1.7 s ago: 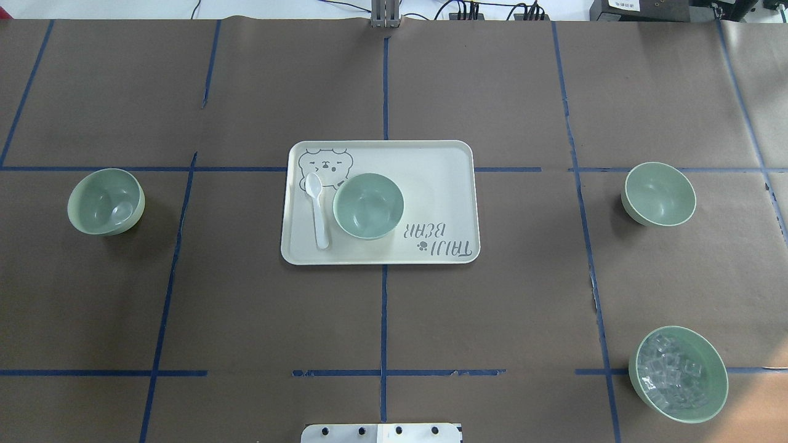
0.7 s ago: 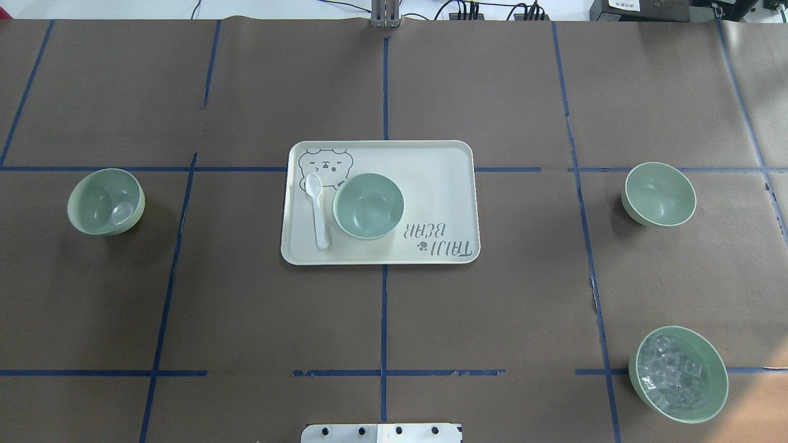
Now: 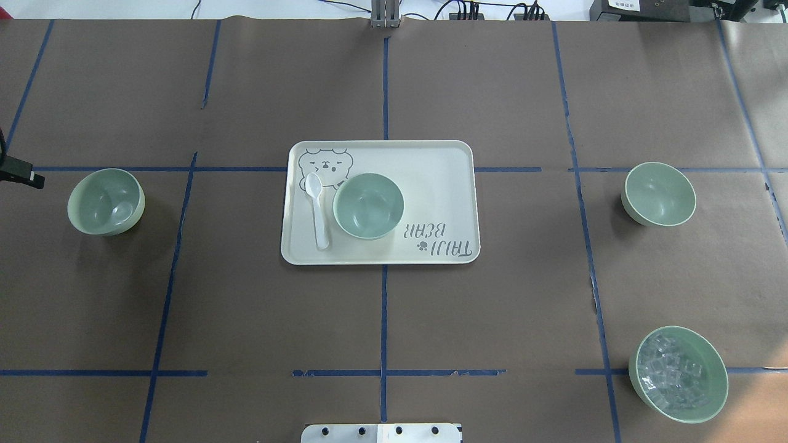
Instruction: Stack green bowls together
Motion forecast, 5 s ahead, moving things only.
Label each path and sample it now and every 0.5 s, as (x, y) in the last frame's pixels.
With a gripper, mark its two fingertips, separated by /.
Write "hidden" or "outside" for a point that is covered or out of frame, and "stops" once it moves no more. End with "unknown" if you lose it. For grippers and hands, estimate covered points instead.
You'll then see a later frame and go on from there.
green bowl: (106, 202) (107, 204) (109, 206) (115, 203) (147, 179) (178, 155) (210, 141) (245, 142) (280, 143) (312, 156) (342, 177)
green bowl: (659, 194) (659, 194) (659, 194) (659, 194) (659, 194) (659, 194) (658, 193) (654, 190) (651, 186) (648, 178) (644, 166)
robot's left gripper: outside/(40, 183) (38, 206)/(80, 203) (58, 214)/(92, 211) (84, 211)/(85, 211) (103, 208)/(106, 208) (144, 175)/(146, 174) (175, 151)/(177, 150) (195, 142)/(197, 140) (238, 158)/(240, 156) (295, 179)/(298, 177) (329, 201)/(331, 200)
robot's right gripper: outside outside outside (768, 152)/outside (745, 155)/(787, 159) (710, 166)/(752, 169) (677, 186)/(717, 189) (675, 194)/(699, 196) (675, 194)/(676, 194) (669, 177)/(670, 177) (663, 164)/(665, 164)

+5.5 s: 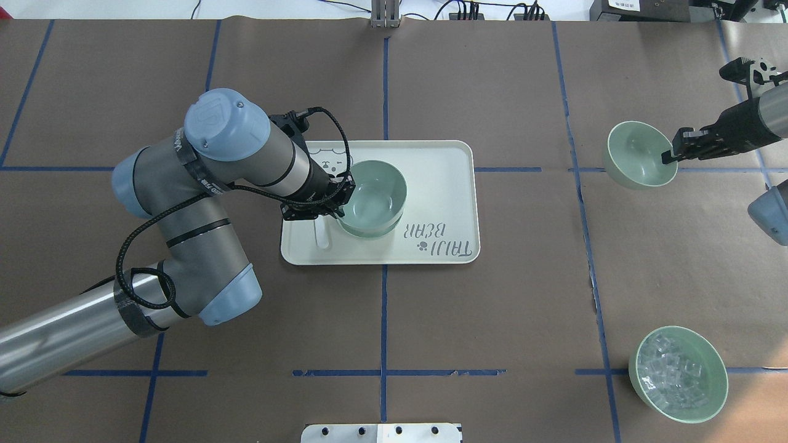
green bowl: (640, 155) (640, 154) (640, 153) (640, 153) (635, 147) (627, 137) (590, 126) (476, 136) (438, 155) (401, 174) (371, 192)
robot's left gripper: (338, 213)/(340, 212) (339, 217)/(341, 216) (336, 212)/(338, 211) (335, 208)/(337, 207) (332, 209)/(346, 202) (304, 197)/(346, 176) (254, 175)/(300, 158) (180, 142)/(230, 130) (112, 126)/(165, 123) (50, 117)/(105, 119) (21, 110)/(78, 115)
robot's right gripper: (663, 159)/(664, 160) (662, 158)/(664, 158) (662, 157)/(664, 157) (662, 157)/(664, 157) (662, 157)/(664, 157) (652, 147)/(654, 147) (588, 132)/(590, 133) (506, 143)/(507, 143) (441, 176)/(443, 176) (413, 188)/(414, 188) (405, 192)/(407, 192)

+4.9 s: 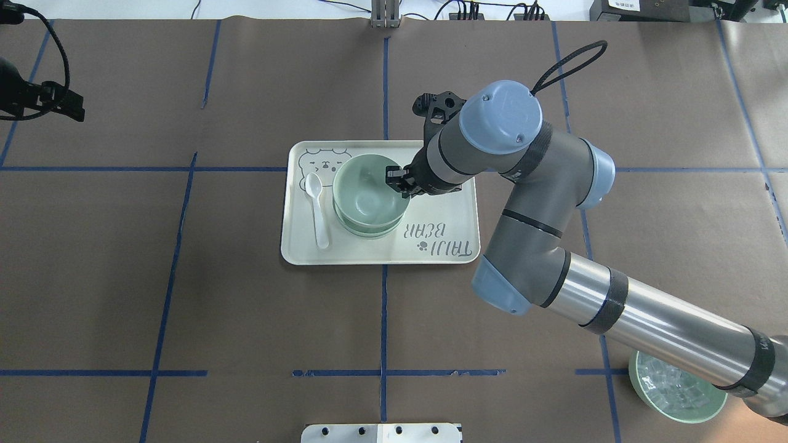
robot's left gripper: (23, 110)/(80, 115) (12, 109)/(69, 115) outside/(52, 120) outside outside outside outside outside outside stops
robot's right gripper: (406, 192)/(407, 192) (392, 189)/(417, 191) (428, 159)/(476, 165) (557, 141)/(605, 139) (721, 143)/(765, 132) outside outside outside outside stops

